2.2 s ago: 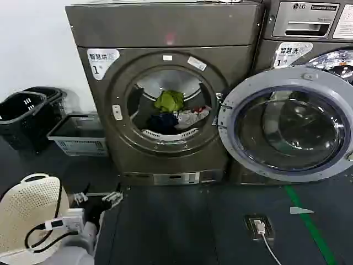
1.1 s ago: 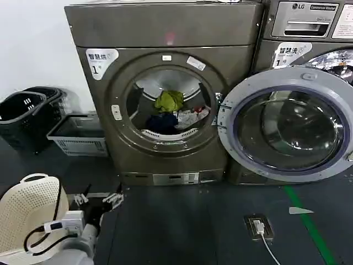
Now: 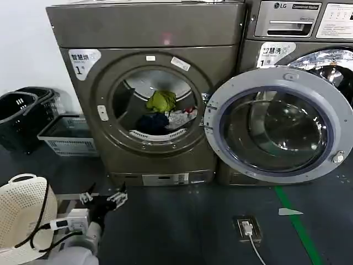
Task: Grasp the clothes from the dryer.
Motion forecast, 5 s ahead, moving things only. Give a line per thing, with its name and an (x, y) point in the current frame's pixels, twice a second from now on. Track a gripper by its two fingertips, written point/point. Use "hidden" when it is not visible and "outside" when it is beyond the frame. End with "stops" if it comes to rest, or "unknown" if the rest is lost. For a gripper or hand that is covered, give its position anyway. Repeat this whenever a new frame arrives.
dark navy garment: (153, 124) (148, 124) (144, 124) (141, 124) (139, 124) (139, 126) (139, 129) (138, 133) (138, 136) (138, 141) (137, 146)
white and red patterned garment: (180, 119) (176, 119) (171, 119) (167, 120) (165, 120) (165, 121) (165, 124) (165, 127) (165, 131) (167, 135) (167, 139)

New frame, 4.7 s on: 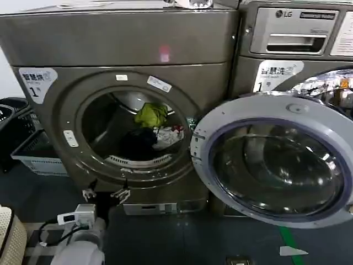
dark navy garment: (138, 143) (136, 148) (133, 154) (131, 160) (127, 167) (124, 174) (122, 180) stops
white and red patterned garment: (168, 136) (167, 141) (166, 146) (165, 151) (164, 156) (164, 163) (163, 169) stops
black two-finger gripper: (97, 179)/(126, 178) (97, 181)/(126, 181) (94, 180)/(124, 180) (92, 180)/(122, 180) (91, 180)/(121, 180) (89, 181)/(119, 181) (88, 181)/(117, 180) (90, 171)/(118, 170) (99, 155)/(125, 154) (113, 147)/(136, 148) (119, 161)/(139, 166)

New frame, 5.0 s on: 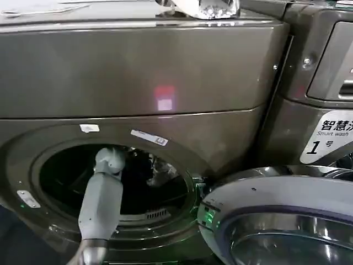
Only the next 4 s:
dark navy garment: (122, 182) (122, 182) (122, 182) (123, 183) (125, 184) (131, 179) (135, 175) (132, 174) (131, 177)
black two-finger gripper: (119, 161)/(139, 166) (113, 169)/(133, 174) (110, 176)/(130, 181) (116, 182)/(131, 185) (129, 184)/(133, 186) (129, 170)/(133, 171) (130, 154)/(133, 155) (129, 147)/(133, 148) (128, 147)/(132, 148)

